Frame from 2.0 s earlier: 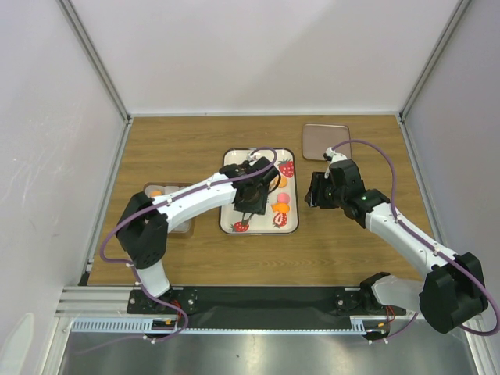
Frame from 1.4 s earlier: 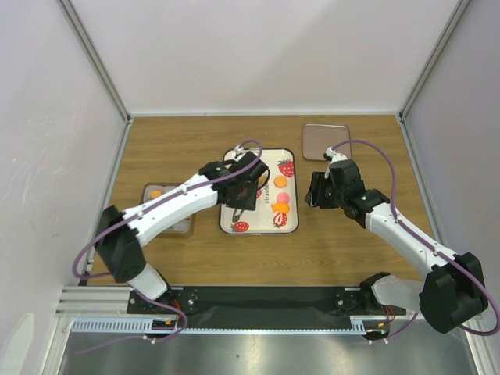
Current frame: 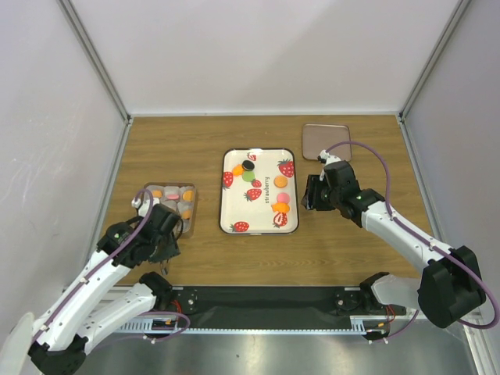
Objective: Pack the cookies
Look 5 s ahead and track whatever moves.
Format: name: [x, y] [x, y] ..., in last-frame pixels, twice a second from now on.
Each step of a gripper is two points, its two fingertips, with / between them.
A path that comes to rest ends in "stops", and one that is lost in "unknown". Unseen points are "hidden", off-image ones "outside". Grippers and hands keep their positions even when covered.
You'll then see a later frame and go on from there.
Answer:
thin metal tongs: [171, 248] [171, 248] [172, 249] [172, 249] [172, 240] [225, 197] [315, 194] [339, 210] stops
robot's left gripper: [165, 254]/[175, 250] [167, 256]/[178, 253] [166, 257]/[179, 253] [166, 257]/[179, 253] [167, 248]/[180, 245] [206, 202]/[219, 200] [310, 196]/[322, 199] [328, 221]/[340, 227] [327, 216]/[346, 227] [318, 185]/[340, 191] [250, 193]/[272, 194]
robot's right gripper: [302, 202]/[313, 202] [302, 202]/[312, 202] [302, 202]/[312, 202] [302, 202]/[312, 202] [302, 202]/[312, 202] [307, 193]/[318, 193] [367, 168]/[382, 173] [370, 182]/[385, 187] [366, 181]/[382, 186] [365, 148]/[382, 154] [351, 113]/[365, 120]

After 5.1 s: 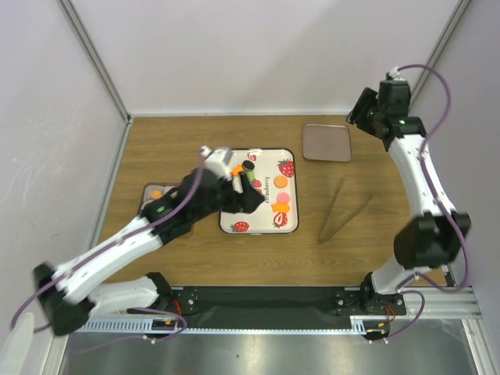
rose-gold tin lid: [327, 142] [327, 142] [327, 142] [327, 140] [327, 138] [330, 131] [306, 138] [275, 161] [258, 173] [252, 174] [228, 173]
robot's left gripper: [242, 195]/[264, 197] [202, 217]/[220, 222] [205, 224]/[223, 230] [208, 225]/[226, 231] [207, 224]/[226, 230] [202, 207]/[225, 209] [212, 175]/[234, 174] [227, 167]/[245, 165] [234, 166]/[242, 166] [233, 167]/[235, 166] [206, 170]/[208, 168]
robot's right gripper: [349, 117]/[363, 124] [349, 137]/[358, 141] [346, 144]/[354, 148] [349, 147]/[352, 147] [352, 146]/[352, 146] [355, 143]/[355, 143] [335, 152]/[335, 152] [306, 168]/[306, 168] [290, 176]/[290, 176] [278, 177]/[291, 176] [254, 200]/[272, 182]

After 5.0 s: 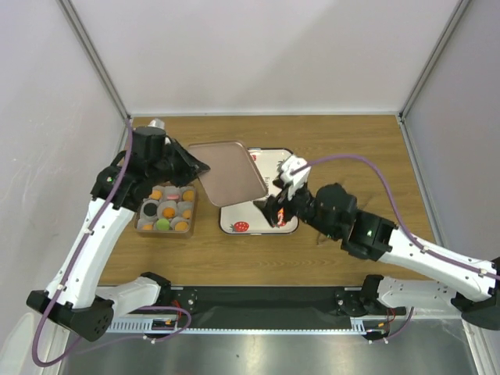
rose-gold tin lid: [227, 173] [220, 180] [224, 179] [229, 175] [227, 147] [209, 147] [177, 166] [159, 186] [154, 189] [154, 195] [156, 203]
robot's left gripper: [206, 170]/[208, 168] [199, 179]/[200, 177] [202, 179]/[204, 177] [200, 178]/[211, 162] [153, 150]/[172, 125] [114, 188]/[131, 164] [101, 201]/[117, 176] [101, 203]/[118, 179] [103, 203]/[121, 179] stops
robot's right gripper: [254, 200]/[272, 182] [231, 213]/[245, 191] [232, 196]/[237, 189] [233, 193]/[234, 191] [237, 168]/[239, 167] [222, 143]/[223, 143] [194, 160]/[194, 160] [174, 178]/[174, 179] [168, 181]/[169, 181] [168, 187]/[168, 188] [170, 194]/[171, 195]

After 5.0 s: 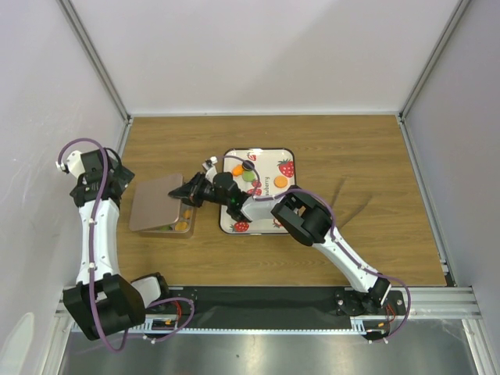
rose-gold tin lid: [156, 203] [159, 204] [165, 205] stops
robot's left gripper: [104, 203]/[122, 179] [107, 204]/[125, 182] [110, 206]/[128, 184] [119, 211]/[136, 190] [124, 209]/[141, 189] [129, 205]/[146, 185] [134, 203]/[151, 184] [137, 203]/[154, 184] [141, 201]/[159, 183] [143, 198]/[162, 182] [143, 197]/[163, 181]
robot's right gripper: [170, 194]/[171, 195] [174, 198]/[174, 199] [181, 198]/[181, 199] [186, 197]/[188, 200] [197, 199]/[198, 202] [200, 199]/[203, 203] [201, 200]/[207, 206] [195, 201]/[204, 206] [190, 202]/[200, 205] stops

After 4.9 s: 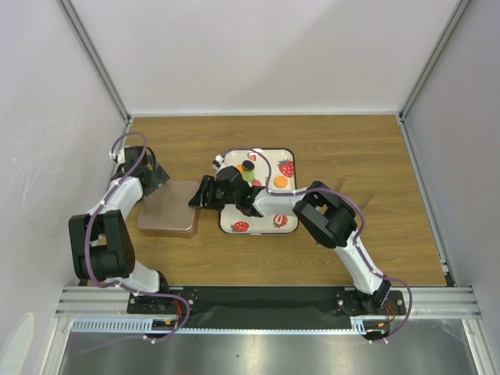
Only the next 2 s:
robot's left gripper: [143, 197]/[163, 181] [142, 197]/[162, 182] [140, 188]/[161, 173] [147, 161]/[173, 148] [178, 187]/[205, 184]
robot's right gripper: [190, 204]/[199, 206] [191, 205]/[198, 206] [196, 193]/[208, 196] [220, 163]/[232, 166] [279, 145]/[302, 148]

